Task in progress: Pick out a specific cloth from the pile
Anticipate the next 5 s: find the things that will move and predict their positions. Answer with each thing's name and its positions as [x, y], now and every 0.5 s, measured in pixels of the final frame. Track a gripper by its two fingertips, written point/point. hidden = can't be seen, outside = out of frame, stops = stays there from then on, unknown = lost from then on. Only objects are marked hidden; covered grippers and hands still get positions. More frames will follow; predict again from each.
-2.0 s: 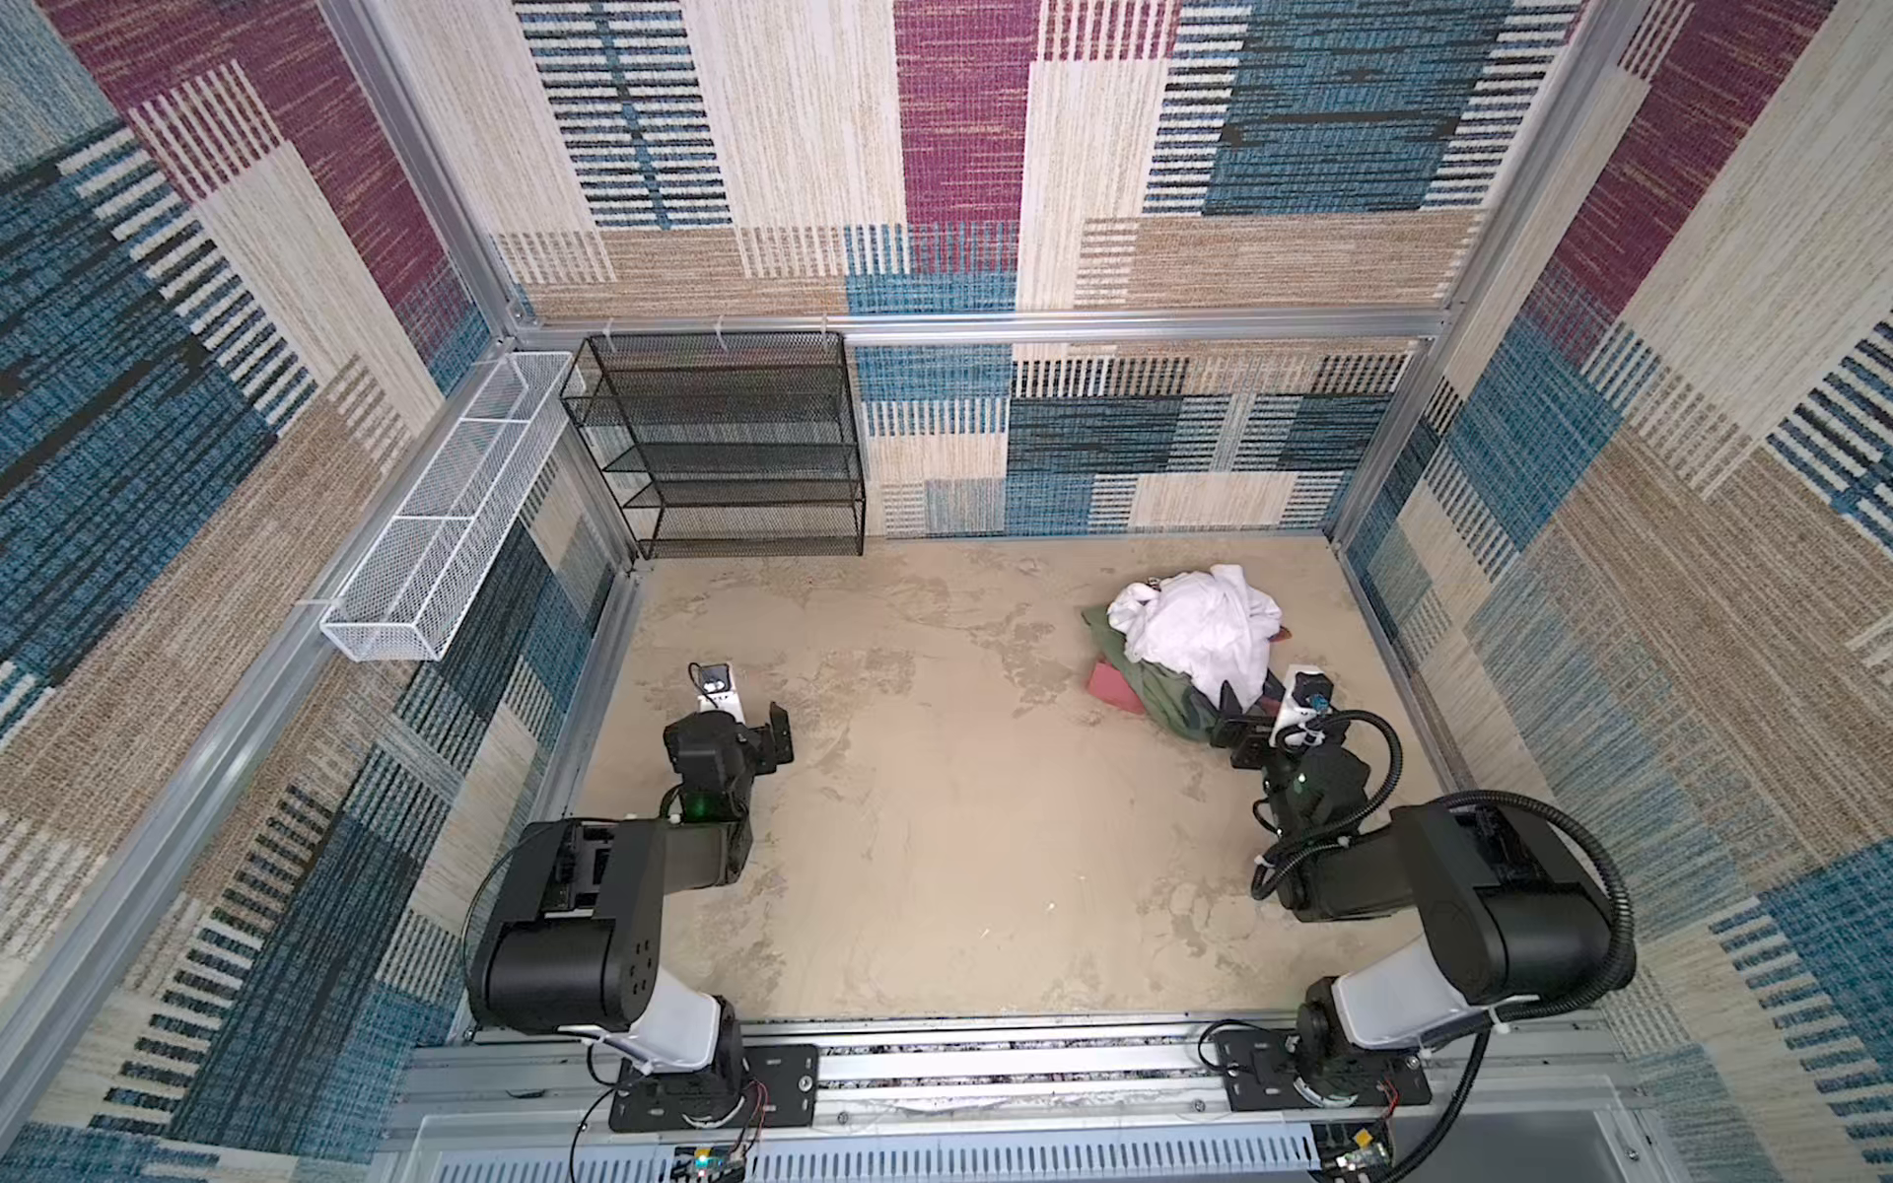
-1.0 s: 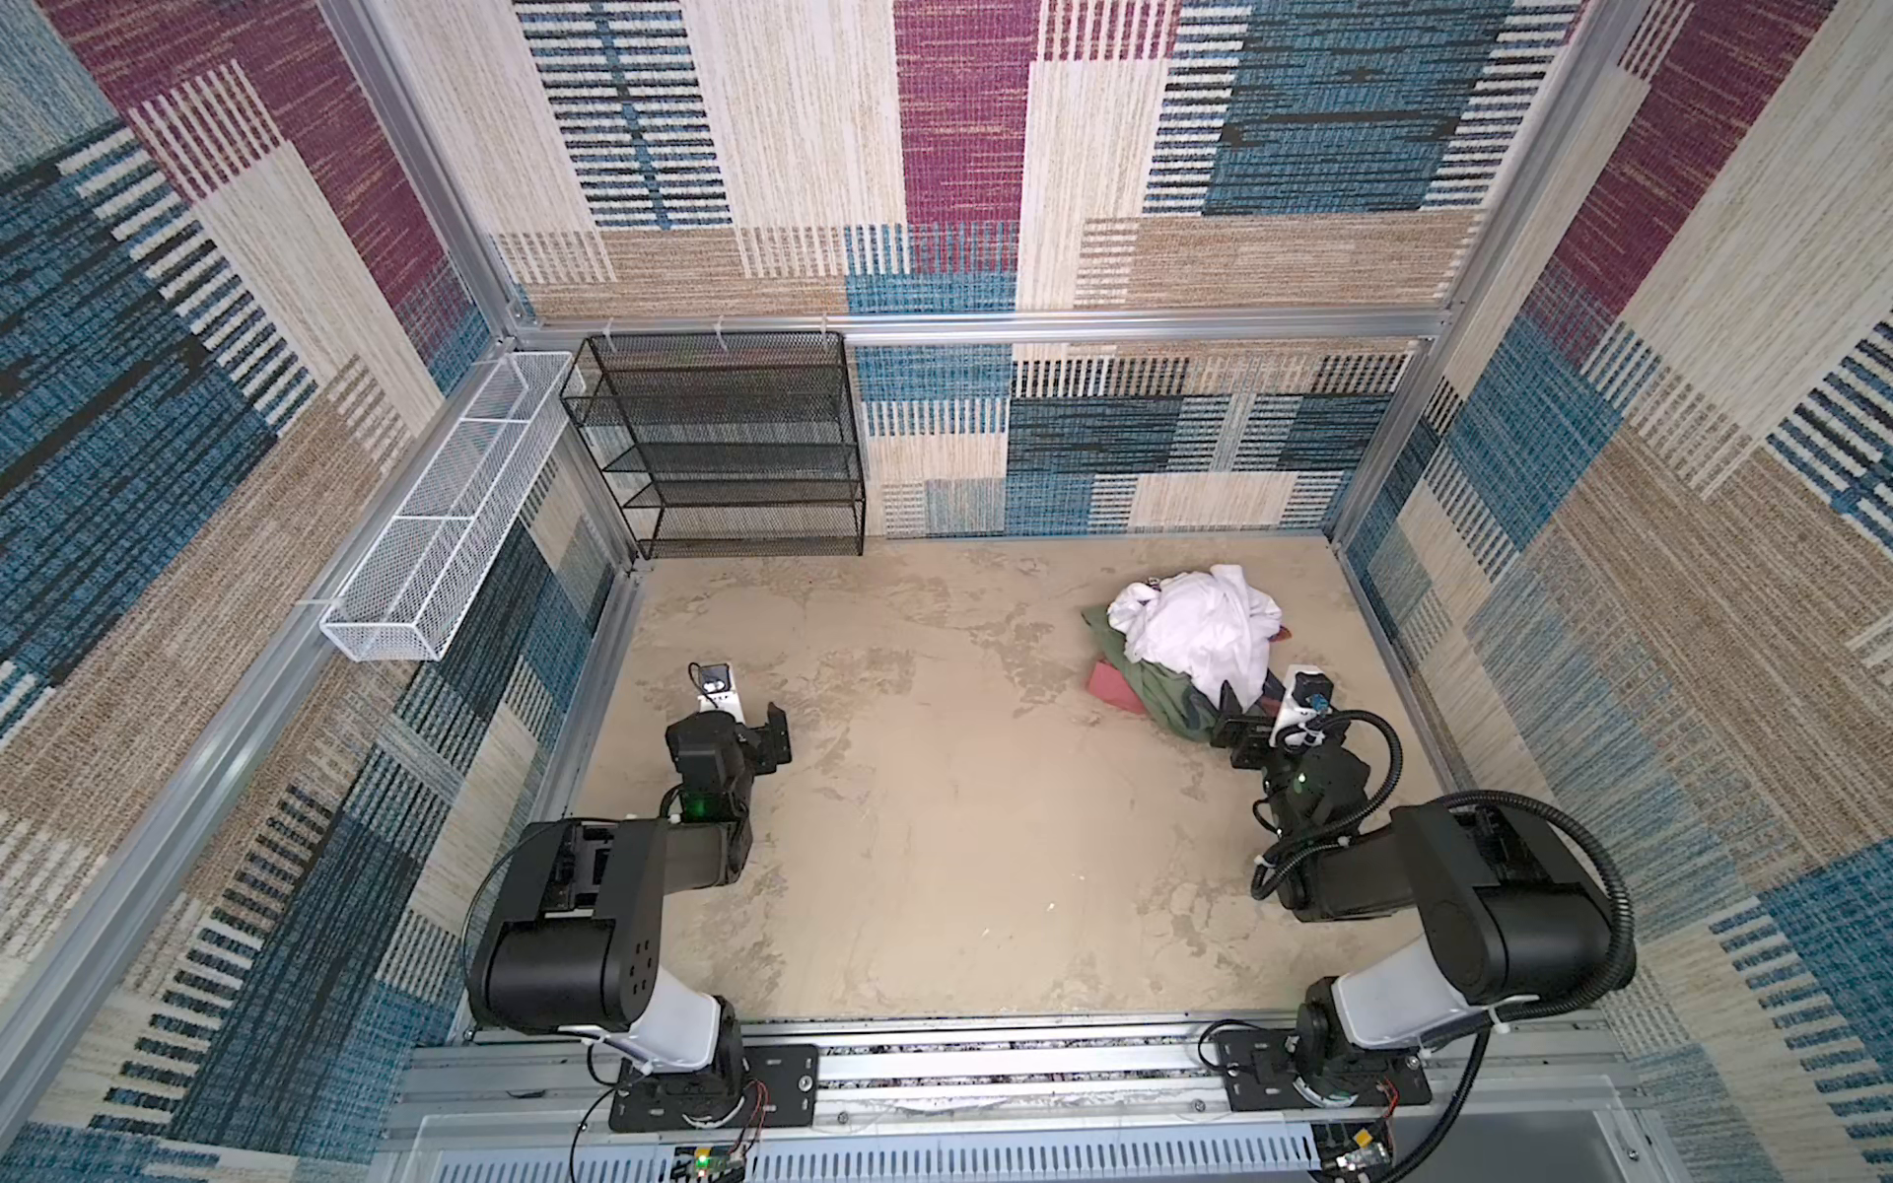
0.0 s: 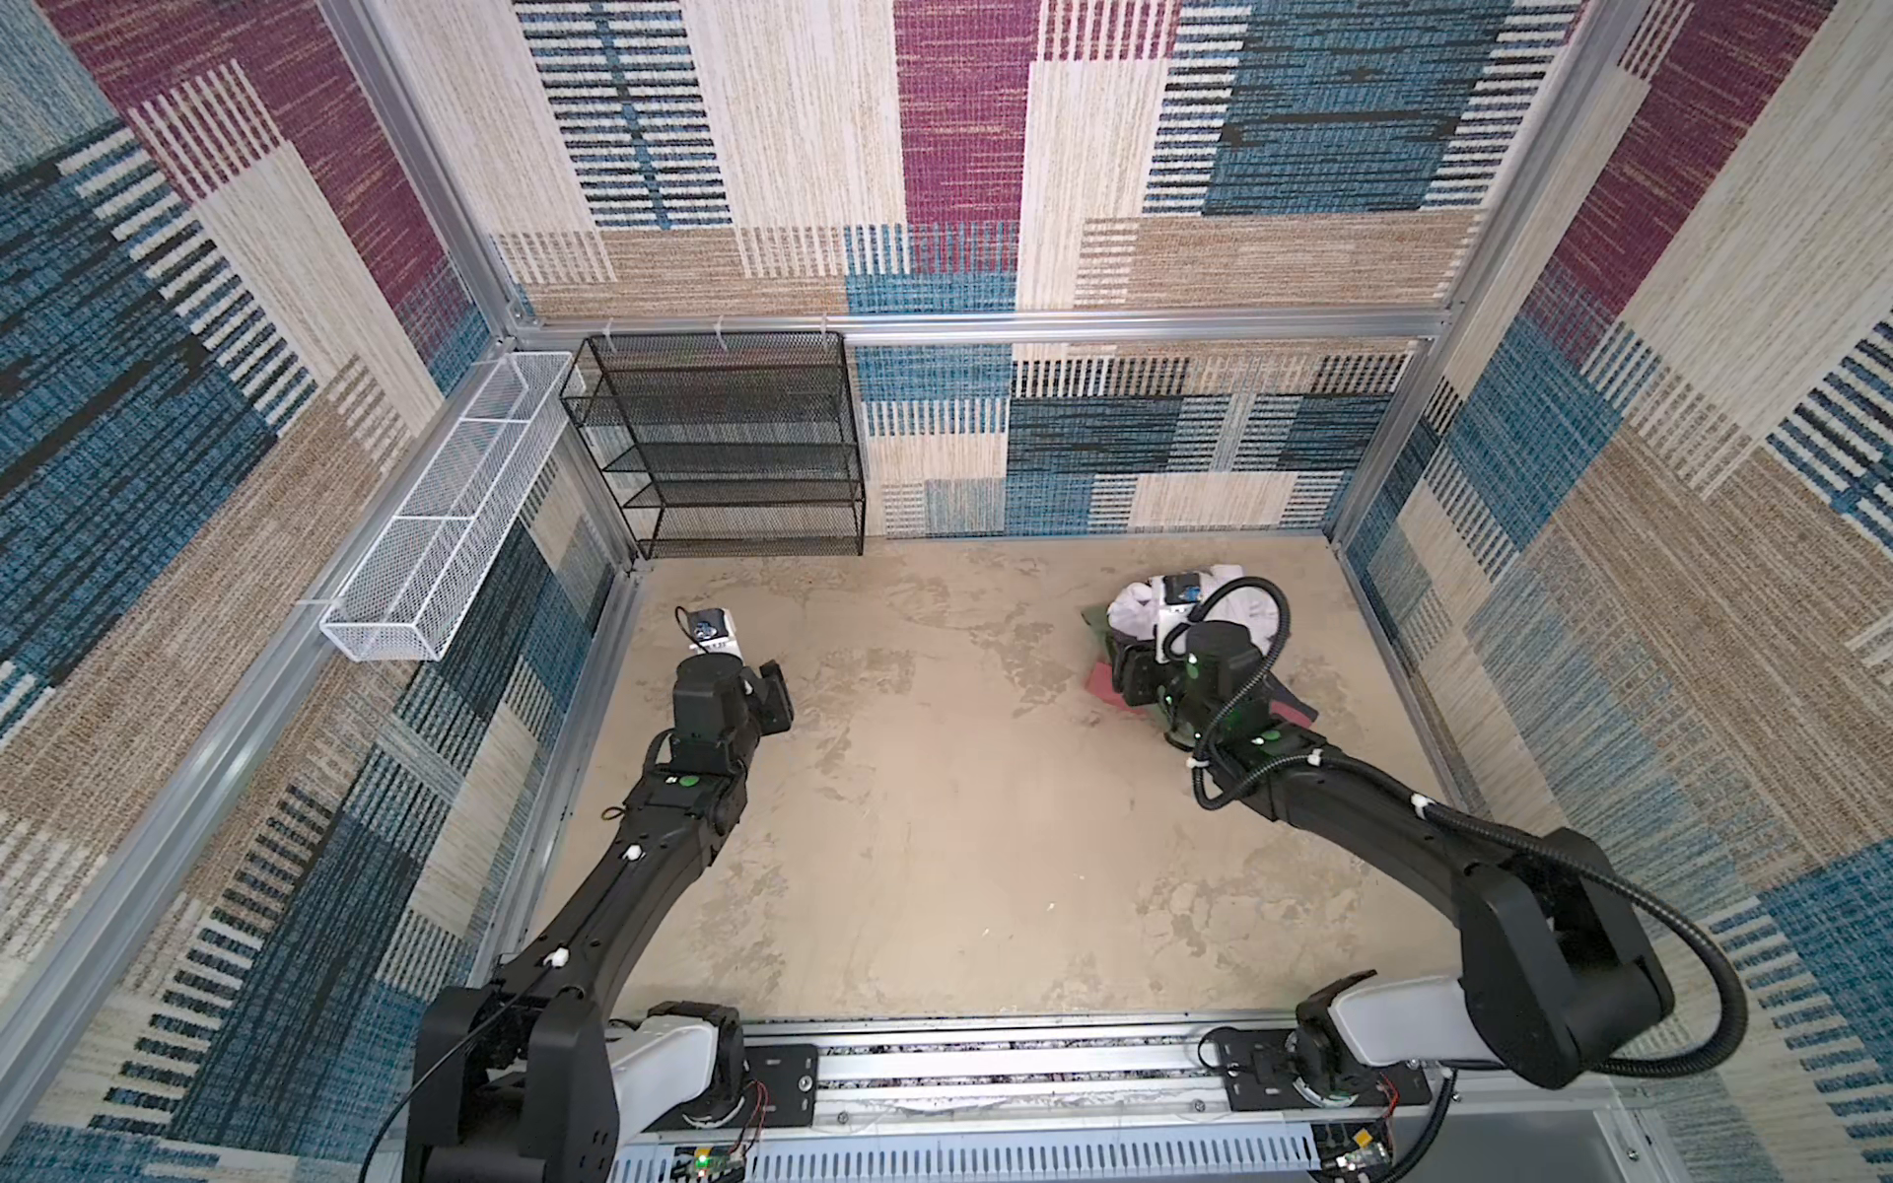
red shirt with dark trim: [1165, 674] [1165, 674] [1165, 674] [1165, 674] [1165, 674] [1165, 672] [1166, 652] [1170, 639] [1171, 629] [1167, 608] [1115, 558]
olive green cloth: [1174, 674] hidden hidden hidden hidden [1171, 654] [1210, 659] [1232, 677] [1265, 687] stops
white cloth: [1198, 627] [1198, 627] [1198, 627] [1198, 627] [1200, 627] [1222, 629] [1264, 664] [1295, 695] hidden [1361, 701] [1361, 701]
robot's left gripper: [727, 676]/[773, 666] [752, 689]/[795, 679] [756, 696]/[798, 686] [756, 697]/[798, 687] [758, 700]/[799, 690] [772, 686]/[811, 676] [780, 673]/[818, 663] [787, 664]/[825, 655] [791, 663]/[828, 653] [792, 651]/[829, 641] [777, 643]/[815, 634]
robot's right gripper: [1111, 635]/[1155, 630] [1071, 671]/[1108, 664] [1075, 681]/[1106, 674] [1093, 677]/[1112, 672] [1103, 667]/[1106, 667] [1129, 622]/[1133, 622] [1173, 567]/[1176, 567] [1199, 545]/[1203, 546] [1205, 511]/[1208, 511] [1207, 443]/[1211, 443] [1187, 376]/[1191, 376]

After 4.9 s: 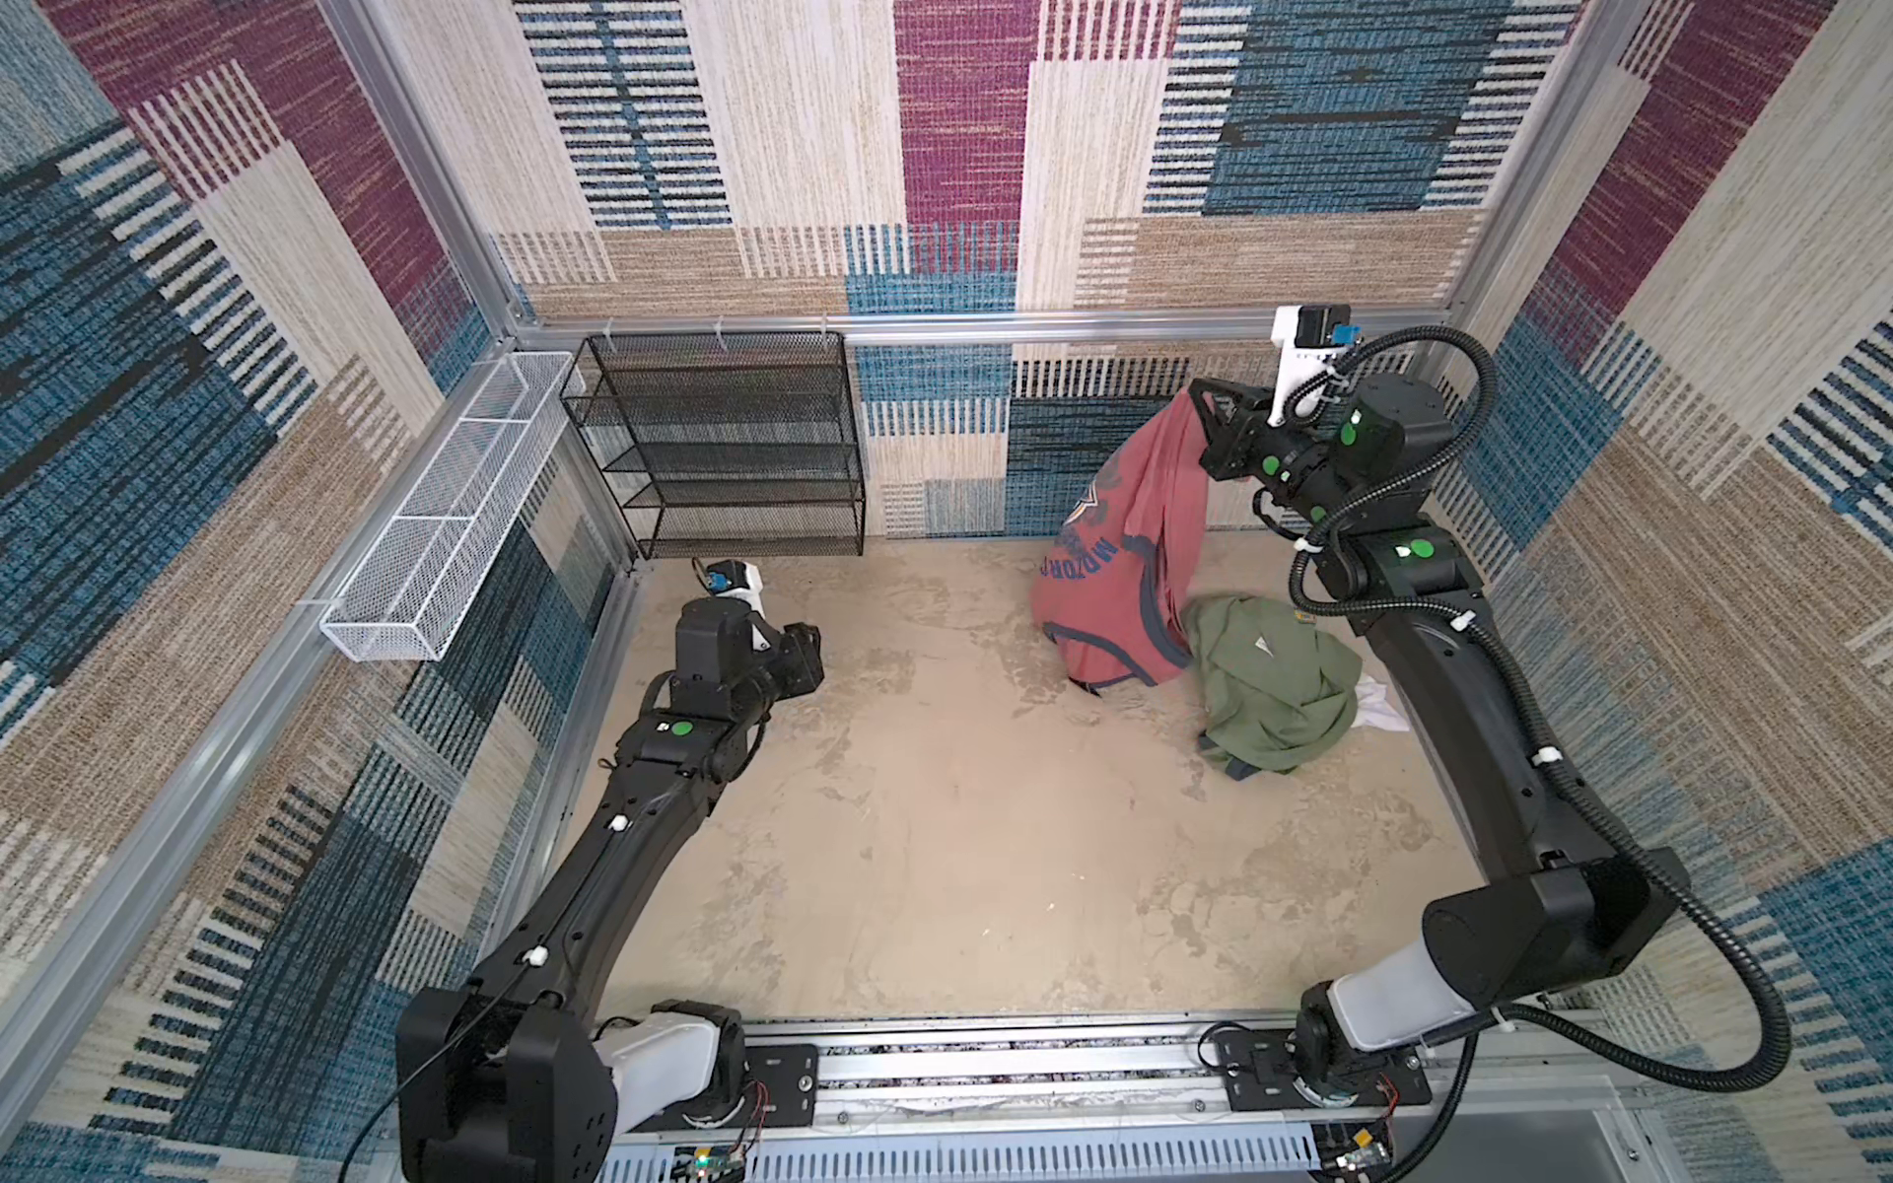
red shirt with dark trim: [1124, 556] [1054, 571] [961, 595] [882, 654] [830, 698] [826, 727] [811, 754] [813, 755] [825, 748] stops
robot's left gripper: [779, 642]/[817, 633] [760, 649]/[801, 639] [715, 659]/[759, 646] [697, 686]/[743, 672] [686, 706]/[734, 692] [661, 719]/[711, 705] [633, 717]/[686, 700] [696, 718]/[741, 705] [836, 705]/[877, 699] [888, 686]/[925, 683] [890, 681]/[927, 678]
robot's right gripper: [1193, 384]/[1196, 384] [1095, 333]/[1098, 332] [946, 372]/[949, 370] [813, 467]/[815, 465] [764, 541]/[766, 539] [724, 614]/[726, 613] [669, 726]/[678, 718] [786, 716]/[802, 706] [960, 656]/[980, 651] [1065, 632]/[1091, 628] [1085, 635]/[1114, 633]

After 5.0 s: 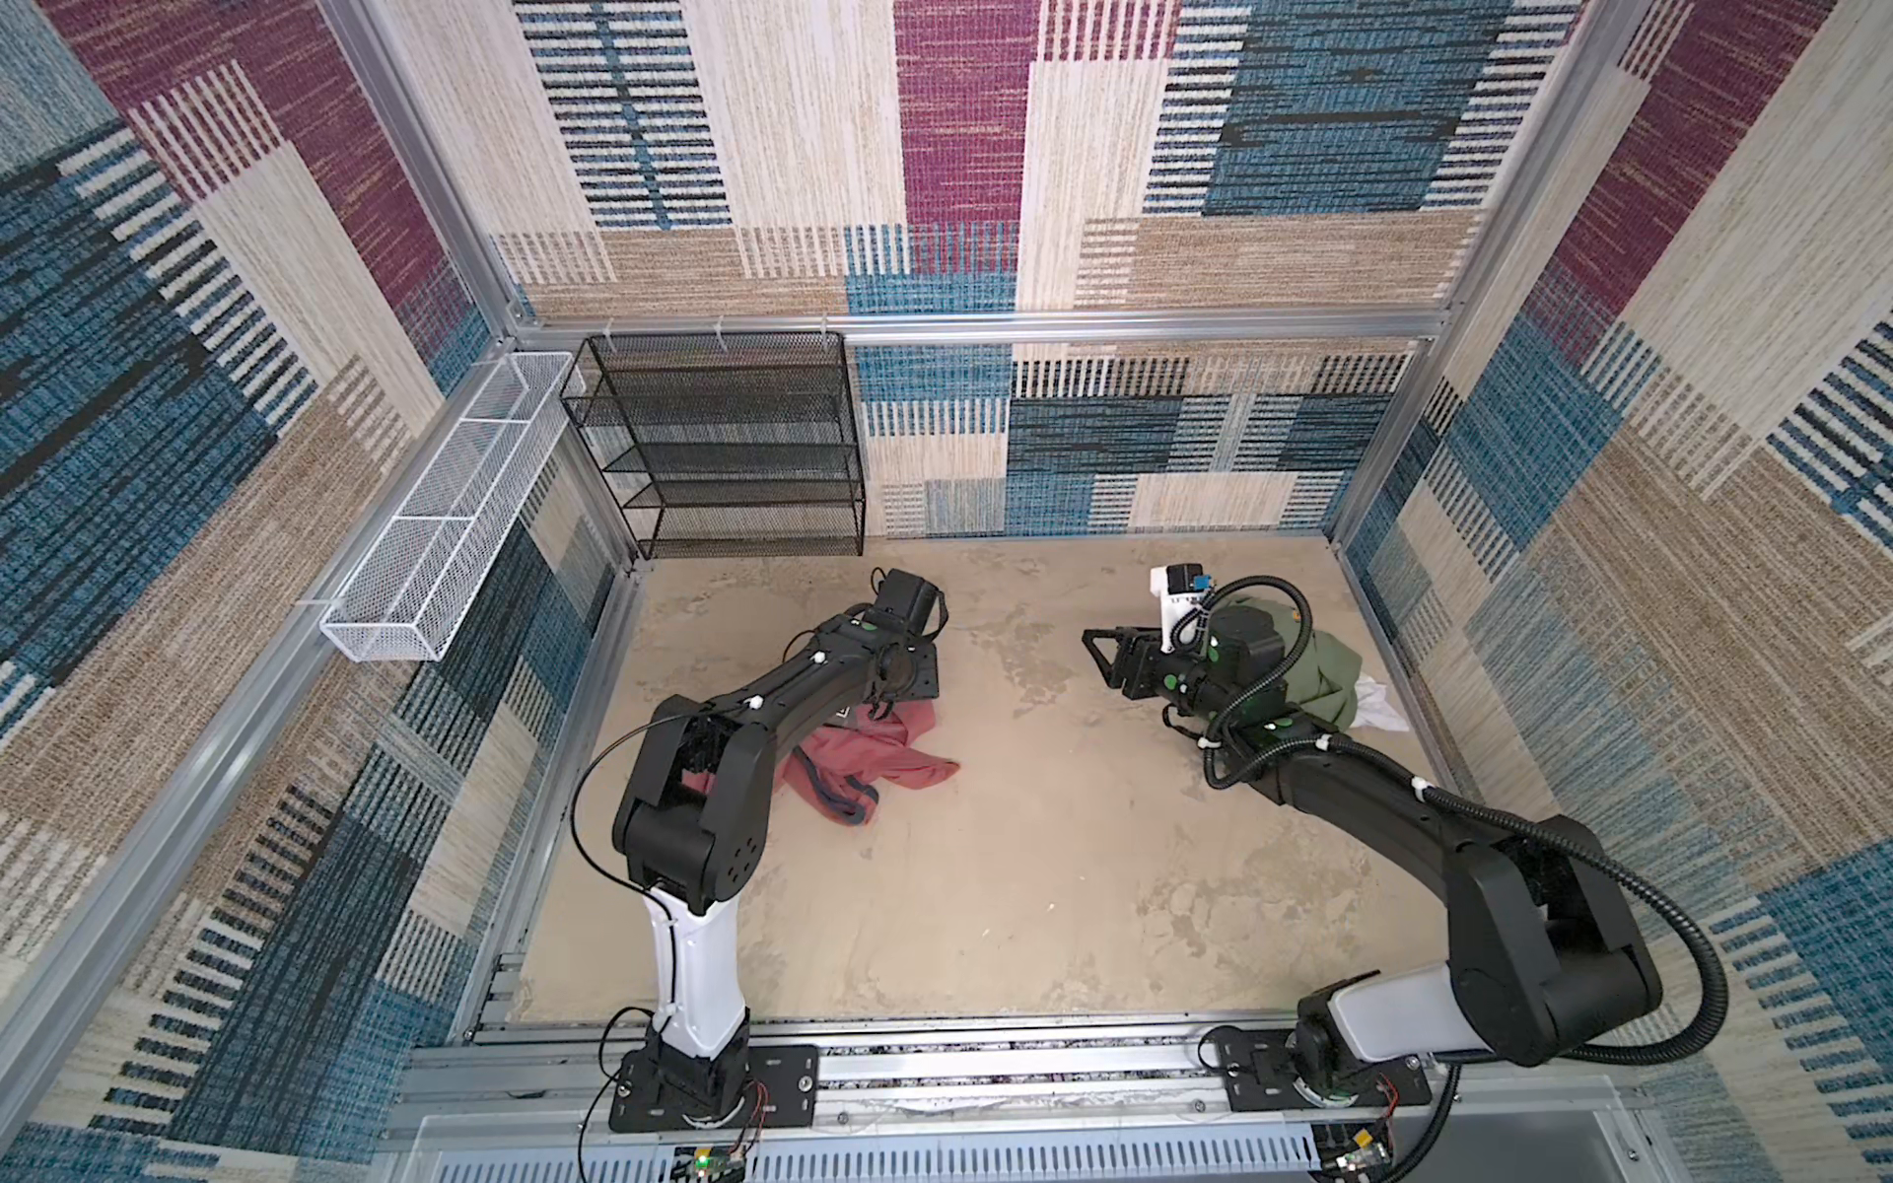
red shirt with dark trim: [831, 748] [831, 748] [837, 745] [872, 707] [852, 680] [827, 713] [822, 732] stops
robot's left gripper: [890, 681]/[927, 678] [892, 698]/[924, 697] [905, 692]/[908, 692] [920, 617]/[924, 616] [872, 589]/[876, 588] [773, 645]/[777, 643] [742, 713]/[746, 711] [716, 724]/[742, 706] [861, 727]/[884, 724] [880, 742]/[915, 743] [892, 743]/[895, 743]

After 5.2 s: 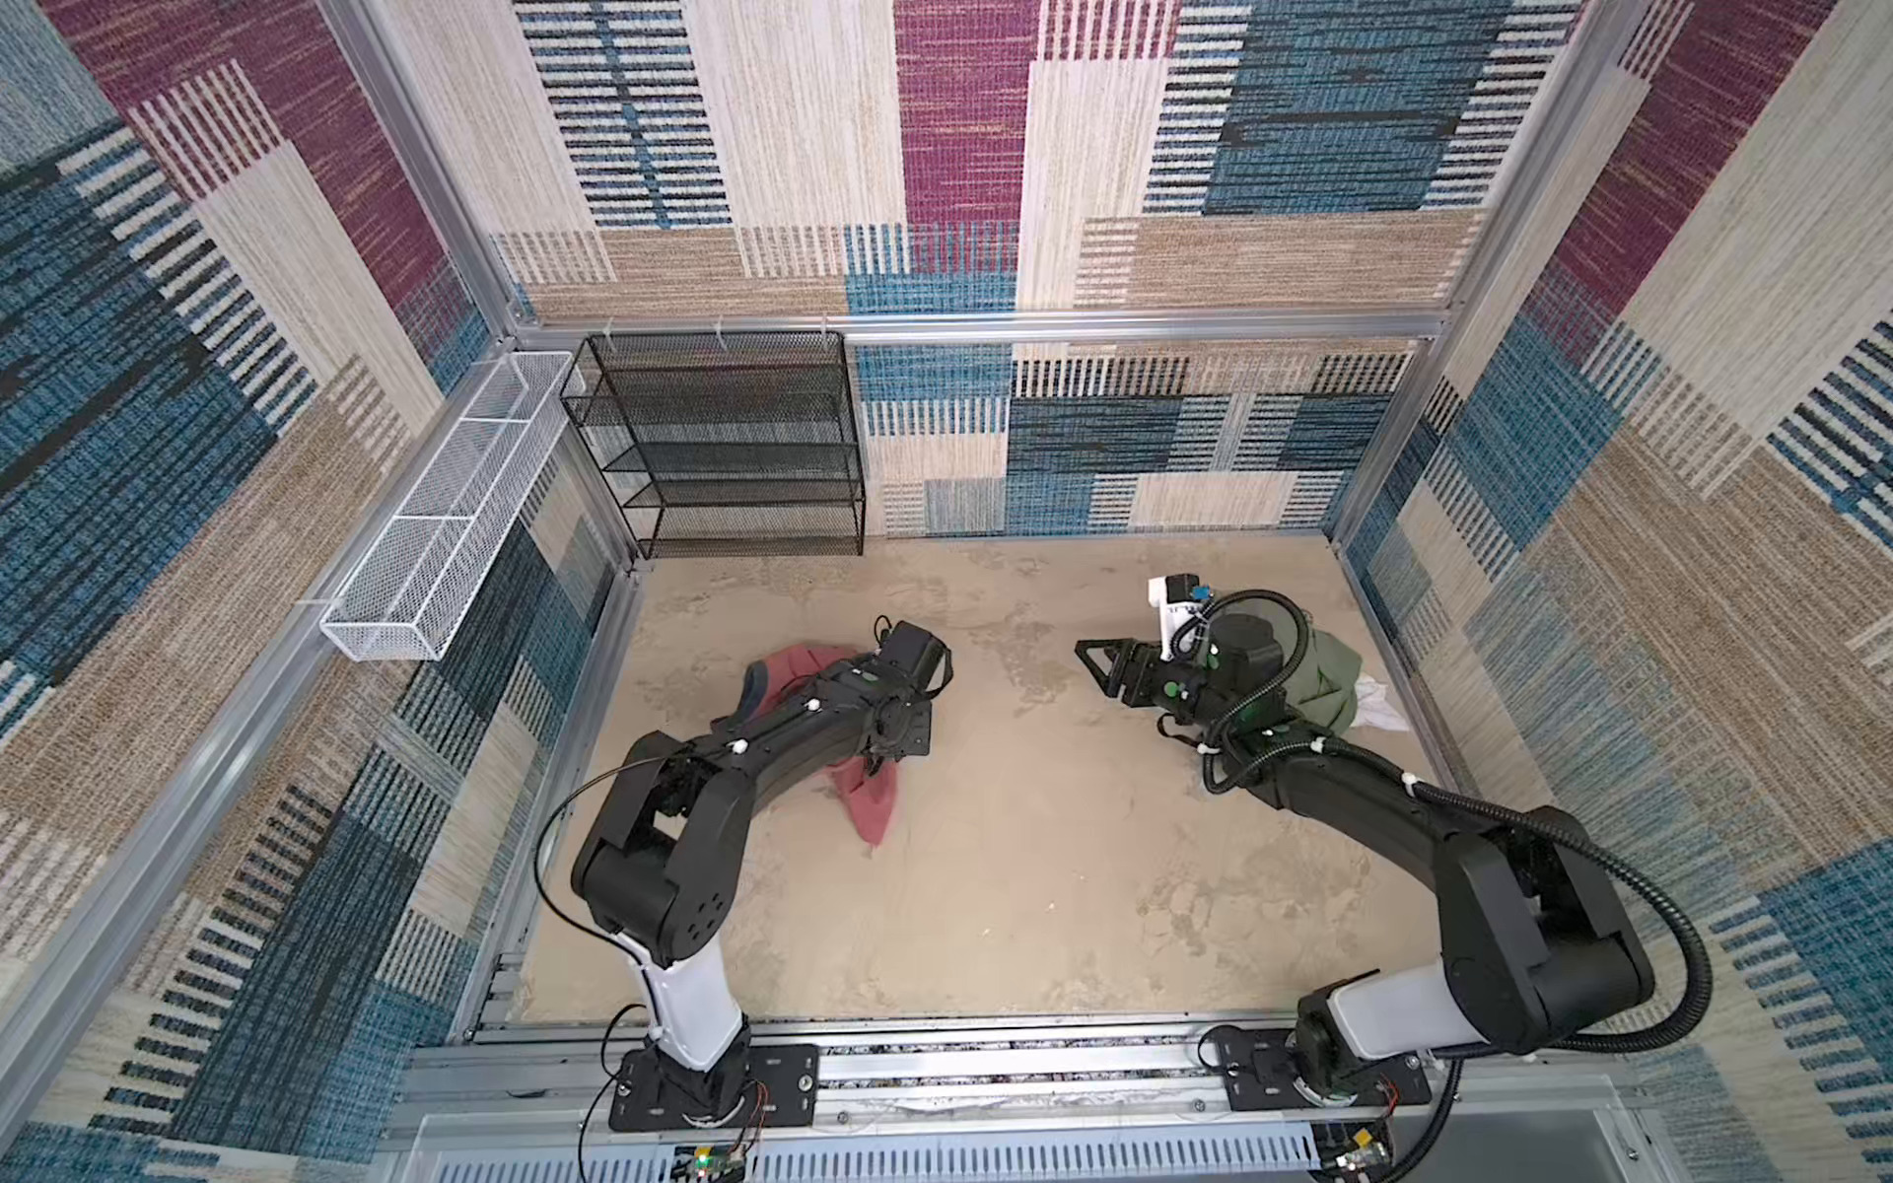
red shirt with dark trim: [816, 728] [825, 733] [795, 725] [790, 728] [787, 728] [792, 729] [790, 734] [761, 749] [716, 748] [698, 742] [686, 733]
robot's left gripper: [892, 733]/[895, 733] [860, 671]/[864, 671] [763, 693]/[766, 691] [751, 723]/[754, 722] [747, 736]/[750, 734] [731, 713]/[753, 702] [820, 699]/[839, 696] [775, 731]/[791, 724] [723, 730]/[737, 720] [708, 717]/[722, 706] [753, 690]/[799, 671]
robot's right gripper: [1078, 646]/[1105, 648] [1076, 645]/[1102, 647] [1073, 642]/[1099, 644] [1073, 638]/[1099, 640] [1075, 636]/[1102, 638] [1081, 647]/[1108, 649] [1085, 645]/[1113, 646] [1082, 644]/[1110, 646] [1076, 633]/[1104, 636] [1076, 627]/[1106, 630] [1125, 611]/[1187, 612]

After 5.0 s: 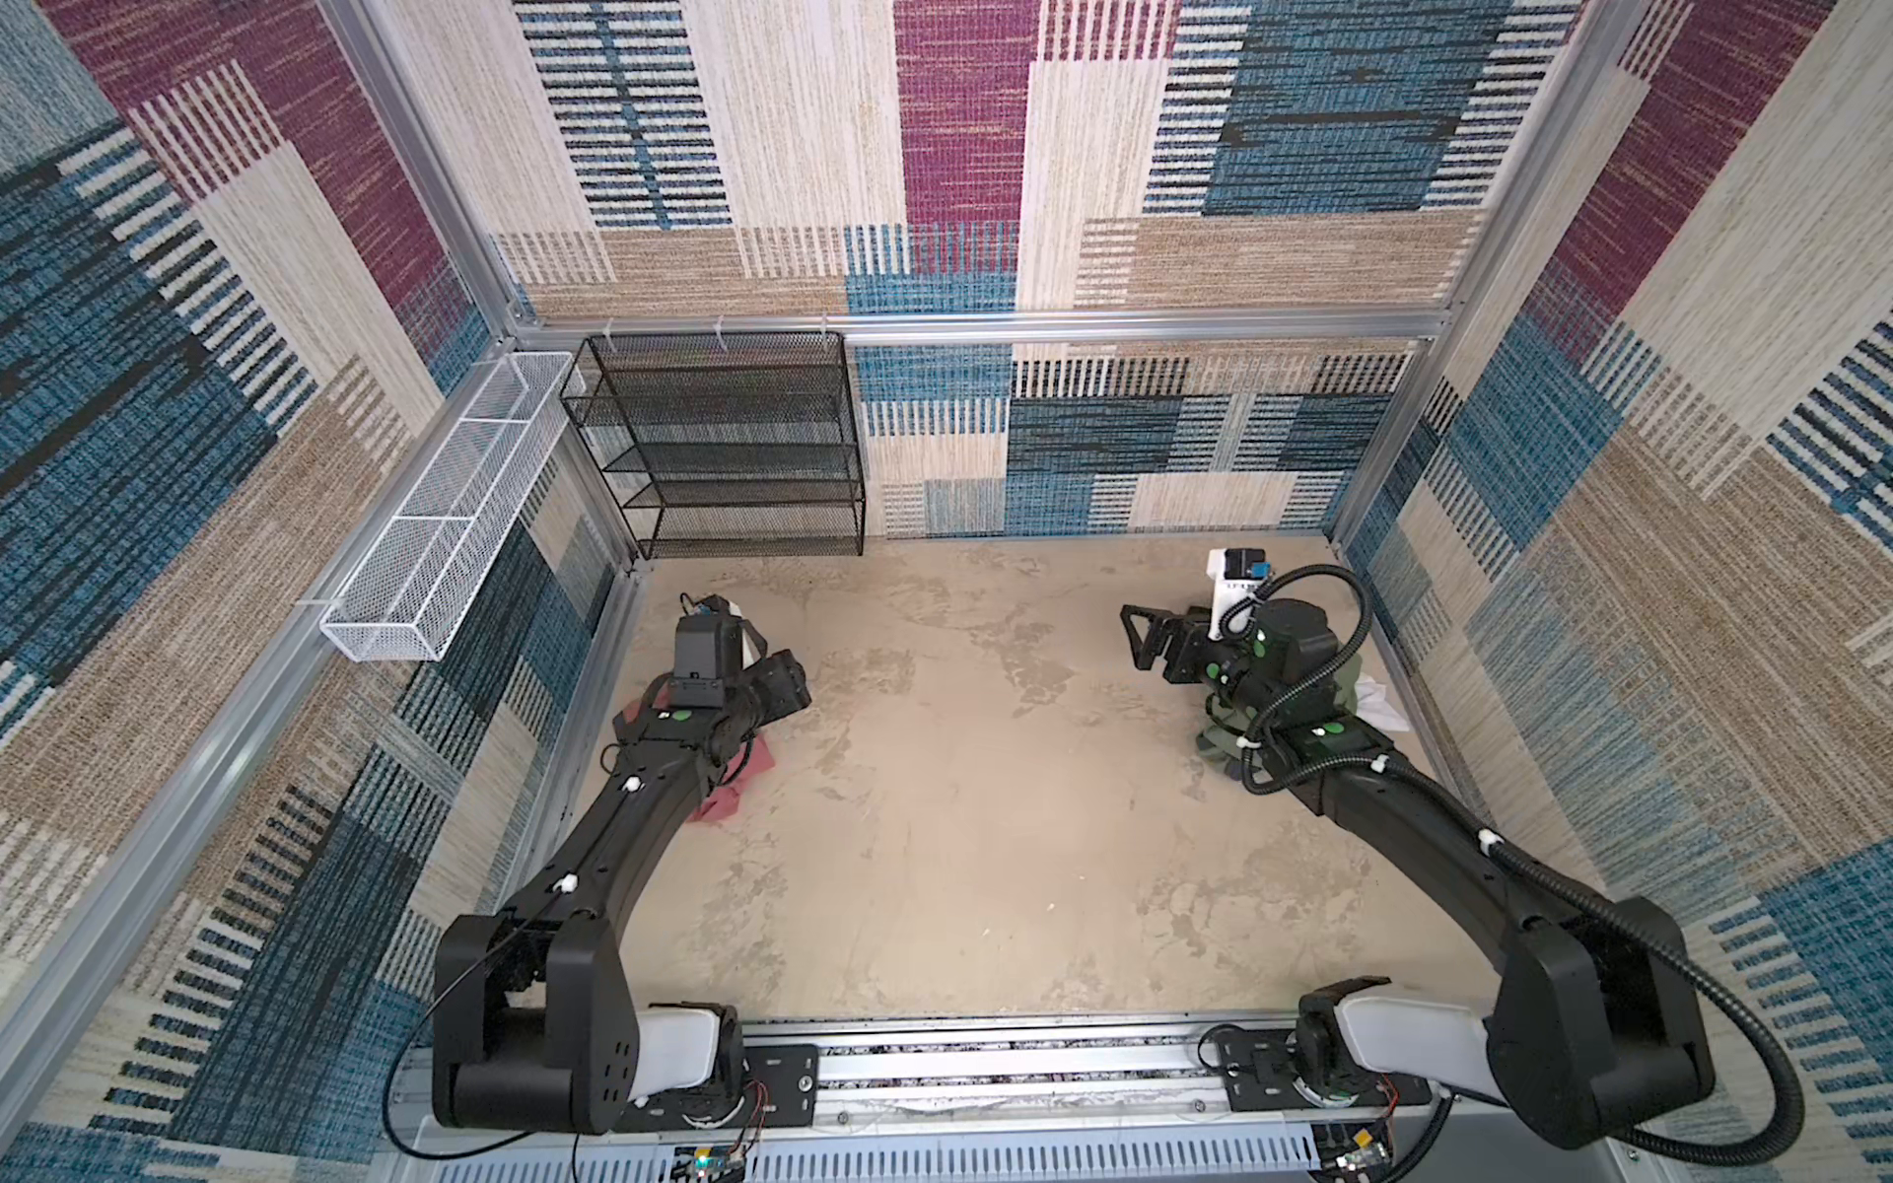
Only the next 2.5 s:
robot's left gripper: [753, 690]/[799, 671] [713, 718]/[765, 706] [709, 730]/[762, 724] [720, 723]/[773, 719] stops
robot's right gripper: [1125, 611]/[1187, 612] [1241, 689]/[1321, 705] [1246, 691]/[1326, 706] [1237, 687]/[1317, 698] [1230, 673]/[1307, 681] [1229, 675]/[1306, 682]

